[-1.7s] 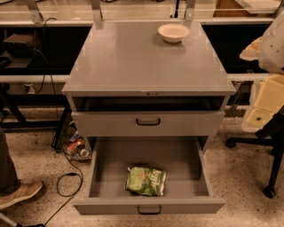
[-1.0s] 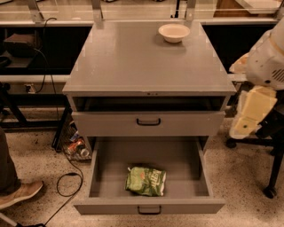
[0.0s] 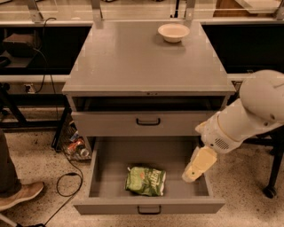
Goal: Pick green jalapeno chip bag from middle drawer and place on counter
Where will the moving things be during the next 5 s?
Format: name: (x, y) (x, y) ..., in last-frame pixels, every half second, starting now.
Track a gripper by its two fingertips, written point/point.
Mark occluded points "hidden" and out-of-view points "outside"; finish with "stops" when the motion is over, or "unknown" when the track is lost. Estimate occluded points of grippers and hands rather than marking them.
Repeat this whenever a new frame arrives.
robot gripper with yellow fingers: (186, 180)/(187, 169) (185, 180)/(186, 169) (173, 182)/(175, 172) (159, 185)/(162, 176) (149, 186)/(154, 176) (147, 183)/(151, 174) (145, 183)/(148, 174) (142, 185)/(146, 175) (138, 189)/(145, 175) (137, 190)/(144, 175) (138, 185)/(142, 176)

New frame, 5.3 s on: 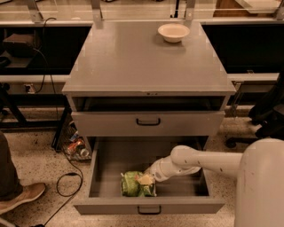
green jalapeno chip bag: (138, 184) (145, 177) (151, 170) (156, 165) (164, 158) (172, 148) (176, 141) (180, 130) (179, 111) (177, 87) (165, 71)
robot gripper with yellow fingers: (138, 181)/(140, 177) (146, 173)/(148, 169) (154, 166)/(156, 161) (160, 160)/(162, 156) (169, 153)/(171, 148) (178, 144)/(180, 139) (182, 137)/(185, 132) (186, 127)/(189, 121) (186, 107)/(189, 101) (183, 82)/(186, 76) (170, 66)/(173, 61)

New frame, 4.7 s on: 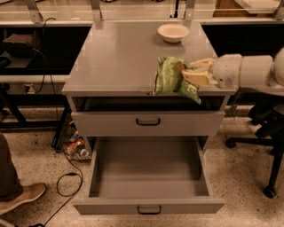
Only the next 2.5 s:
green jalapeno chip bag: (176, 78) (159, 68) (142, 58) (130, 50) (131, 50) (129, 51)
robot gripper with yellow fingers: (182, 73)/(185, 67) (164, 63)/(167, 57) (146, 52)/(149, 47) (134, 45)/(136, 40) (135, 44)/(138, 40) (137, 52)/(149, 34)

